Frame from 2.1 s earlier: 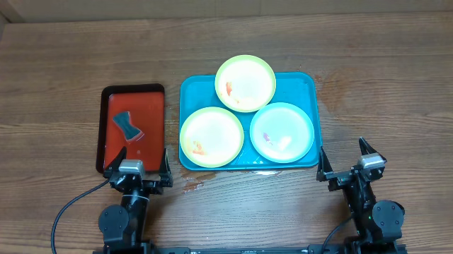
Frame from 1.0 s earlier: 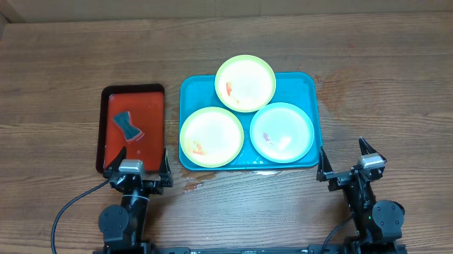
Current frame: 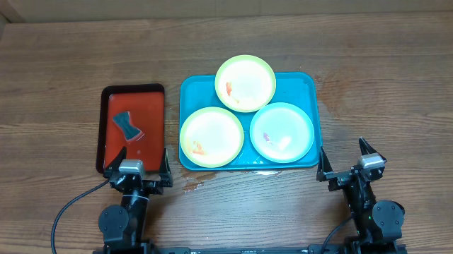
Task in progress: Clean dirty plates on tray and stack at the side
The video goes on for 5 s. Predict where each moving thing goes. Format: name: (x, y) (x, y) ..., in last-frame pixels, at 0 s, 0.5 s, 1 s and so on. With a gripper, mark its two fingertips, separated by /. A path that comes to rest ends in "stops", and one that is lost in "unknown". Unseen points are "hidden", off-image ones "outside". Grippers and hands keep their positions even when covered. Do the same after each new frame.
robot's left gripper: (127, 148)/(164, 149) (130, 139)/(172, 158) (112, 93)/(160, 108) (110, 105)/(143, 93) (101, 121)/(130, 102) (114, 133)/(135, 116) (123, 122)/(125, 120) (118, 148)/(141, 129) (119, 144)/(141, 125) (128, 131)/(129, 131) (111, 108)/(111, 108)

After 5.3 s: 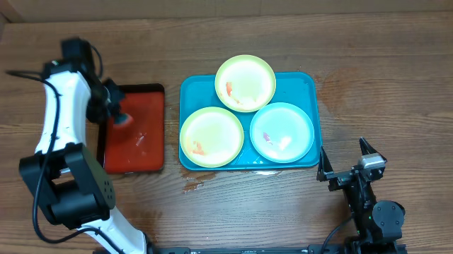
green and red sponge: (120, 116) (156, 131) (193, 131) (215, 129) stops
robot's left gripper: (117, 113)/(117, 112) (119, 96)/(120, 96) (199, 119)/(199, 119) (215, 124)/(215, 124) (206, 133)/(220, 127) (146, 107)/(176, 85) (139, 113)/(169, 91) (139, 114)/(169, 92) stops
robot's right gripper: (321, 147)/(359, 139) (321, 147)/(359, 139) (321, 147)/(359, 139) (321, 147)/(359, 139) (321, 147)/(359, 139) (321, 147)/(359, 139) (305, 171)/(342, 141) (324, 160)/(370, 125) (282, 107)/(291, 74) (245, 98)/(272, 99) (239, 96)/(258, 91)

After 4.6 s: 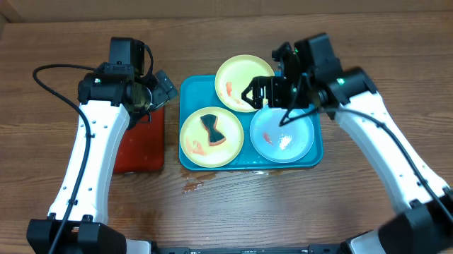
green and red sponge: (213, 130) (213, 130) (213, 130) (213, 130) (213, 130) (214, 129) (214, 130) (214, 131) (214, 132) (206, 139) (202, 142)
robot's left gripper: (139, 114)/(169, 92) (144, 116)/(174, 95) (146, 115)/(177, 96) (146, 116)/(177, 96) (146, 116)/(177, 96) (159, 127)/(188, 109) (195, 120)/(214, 111) (200, 125)/(219, 117) (204, 127)/(216, 122) (209, 129)/(210, 129) (183, 145)/(184, 145)
robot's right gripper: (243, 97)/(273, 97) (233, 104)/(250, 98) (232, 120)/(245, 115) (234, 123)/(246, 119) (236, 124)/(244, 122) (239, 124)/(242, 124) (241, 125)/(241, 125) stops

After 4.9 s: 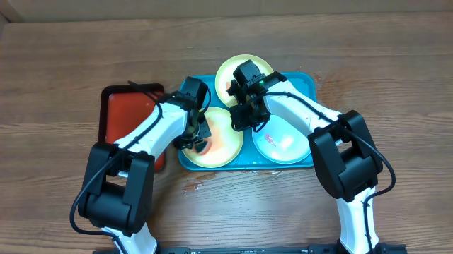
green and red sponge: (200, 144) (206, 138) (207, 147) (187, 136) (164, 116) (128, 121) stops
yellow plate: (212, 137) (211, 137) (211, 137) (212, 135) (215, 129) (217, 112) (219, 94) (225, 95) (294, 69) (347, 79) (347, 86)
robot's left gripper: (194, 141)/(194, 141) (199, 126)/(199, 126) (208, 144)/(208, 144) (177, 129)/(178, 129) (156, 106)/(156, 106) (117, 118)/(117, 118) (119, 117)/(119, 117) stops
robot's right gripper: (239, 127)/(239, 127) (239, 127)/(239, 127) (239, 127)/(239, 127) (239, 127)/(239, 127) (241, 116)/(241, 116) (236, 85)/(236, 85) (235, 71)/(235, 71) (243, 82)/(243, 82) (332, 71)/(332, 71) (378, 94)/(378, 94) (372, 90)/(384, 99)

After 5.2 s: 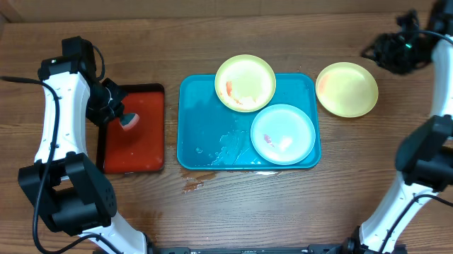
green and red sponge: (127, 119) (131, 118) (132, 118) (132, 118) (132, 118) (162, 114) (200, 110) (202, 112) (204, 115) (209, 113) (215, 111)
yellow plate: (245, 83) (245, 83) (245, 83) (244, 84) (238, 87) (233, 96) (229, 107) (221, 107) (213, 107) stops
robot's left gripper: (120, 115)/(121, 115) (125, 114)/(125, 113) (125, 113)/(125, 113) (125, 113)/(125, 113) (125, 113)/(125, 113) (154, 107)/(154, 107) (197, 101)/(197, 101) (211, 108)/(211, 108) (205, 109)/(205, 109) (187, 106)/(187, 105) (215, 103)/(215, 103)
robot's right gripper: (356, 54)/(372, 62) (268, 66)/(285, 64) (266, 79)/(279, 78) (267, 81)/(276, 81) (266, 88)/(268, 88) (256, 97)/(257, 97) (258, 108)/(258, 108) (243, 106)/(243, 106) (241, 105)/(241, 105) stops

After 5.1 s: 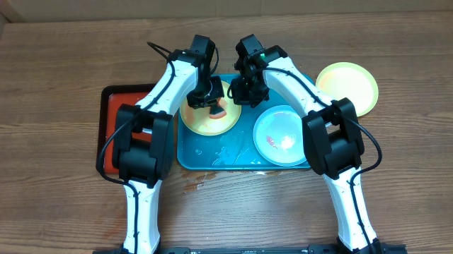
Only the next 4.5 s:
green and red sponge: (216, 110) (188, 107) (218, 119) (193, 120) (160, 108) (131, 98) (121, 100) stops
yellow plate: (211, 107) (210, 107) (210, 108) (210, 108) (215, 101) (221, 91) (232, 77) (243, 85) (281, 75) (335, 77)
robot's left gripper: (212, 103)/(213, 103) (186, 100)/(186, 99) (217, 113)/(217, 113) (187, 117)/(187, 117) (168, 87)/(169, 87) (120, 93)/(120, 93) (114, 95)/(114, 94) stops
robot's right gripper: (240, 104)/(240, 104) (240, 104)/(240, 104) (240, 104)/(240, 104) (240, 104)/(240, 104) (248, 101)/(248, 101) (244, 70)/(244, 70) (240, 61)/(240, 60) (255, 78)/(255, 78) (296, 64)/(296, 64) (378, 86)/(378, 86)

